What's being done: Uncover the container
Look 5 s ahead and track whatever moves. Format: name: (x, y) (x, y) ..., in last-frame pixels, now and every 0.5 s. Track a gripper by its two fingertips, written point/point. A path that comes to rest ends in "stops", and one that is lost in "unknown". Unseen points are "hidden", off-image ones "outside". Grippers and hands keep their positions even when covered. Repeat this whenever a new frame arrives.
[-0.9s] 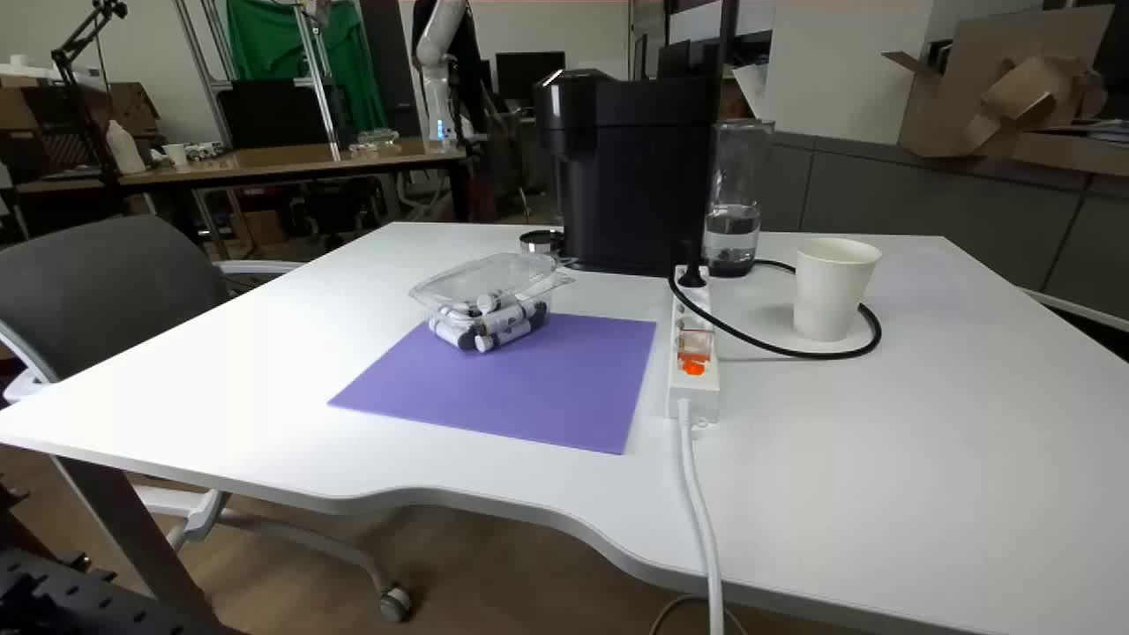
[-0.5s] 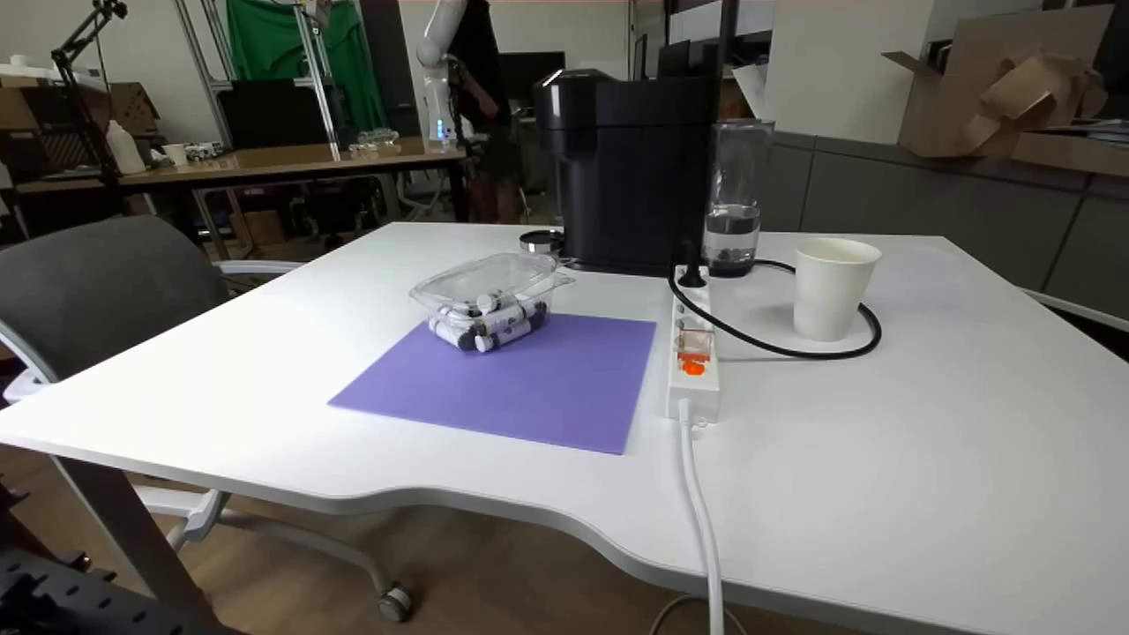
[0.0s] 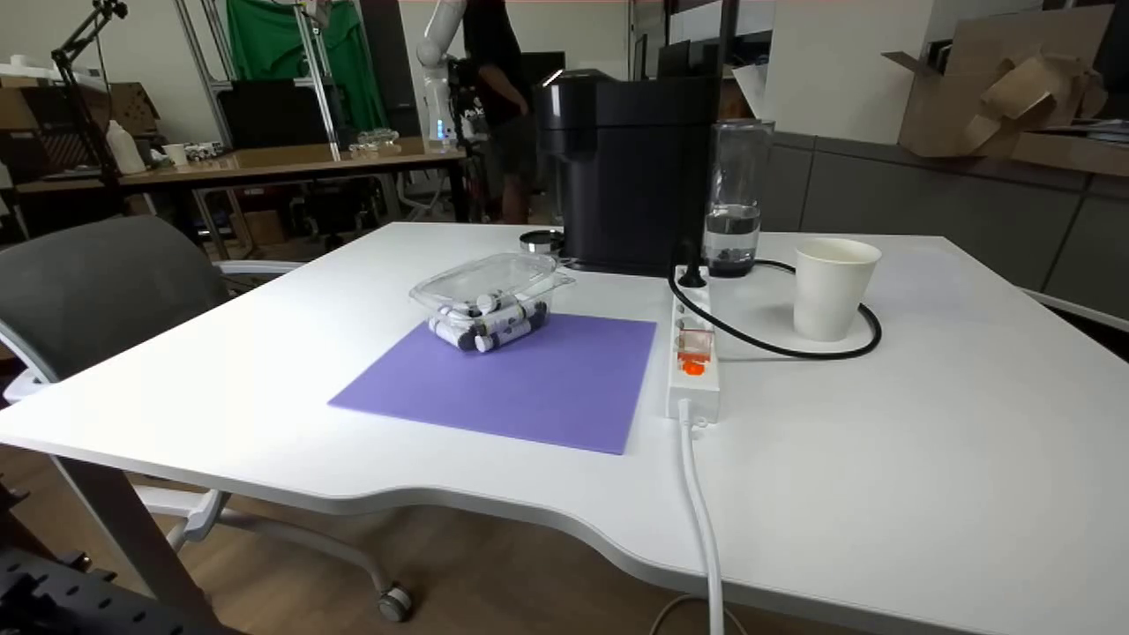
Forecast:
black robot gripper: outside outside (457, 62)/(558, 62) (463, 78)/(562, 78) (499, 125)/(596, 126) (541, 179)/(632, 183) (528, 202)/(614, 213) (511, 216)/(589, 235) (524, 236)/(598, 258) (531, 252)/(601, 275) (512, 247)/(576, 271)

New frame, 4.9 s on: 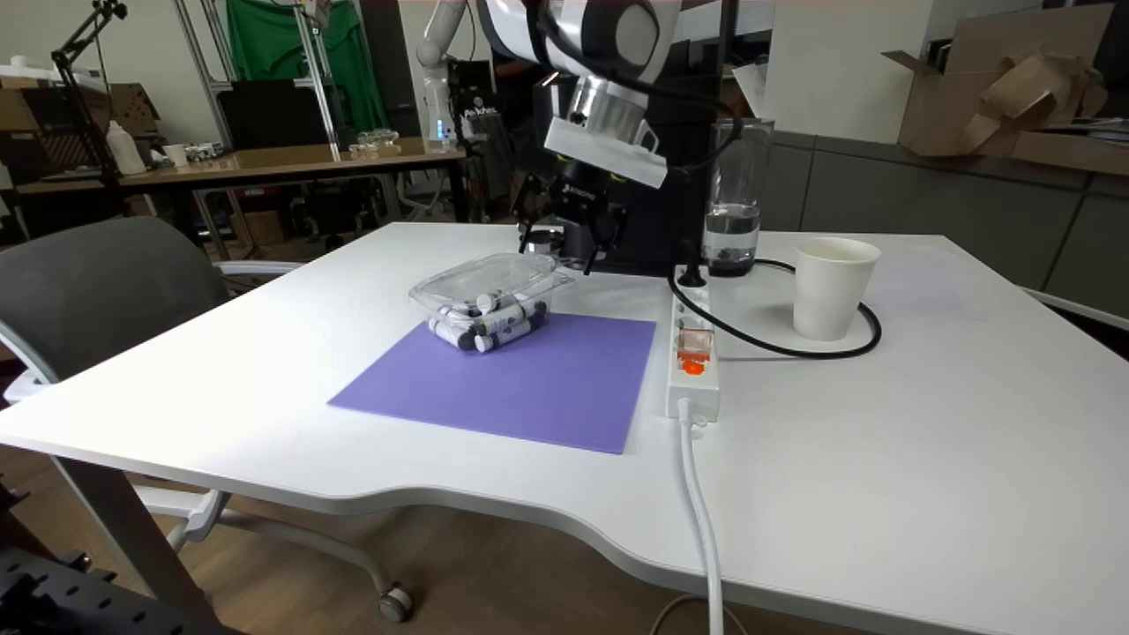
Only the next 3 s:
clear plastic container lid: (489, 277) (480, 267) (464, 238) (453, 221) (451, 222) (452, 223) (435, 234)
black robot gripper: (520, 252)/(586, 273) (487, 232)/(551, 263) (455, 199)/(524, 231) (423, 176)/(492, 202) (422, 175)/(488, 184) (431, 171)/(496, 172) (419, 159)/(483, 159)

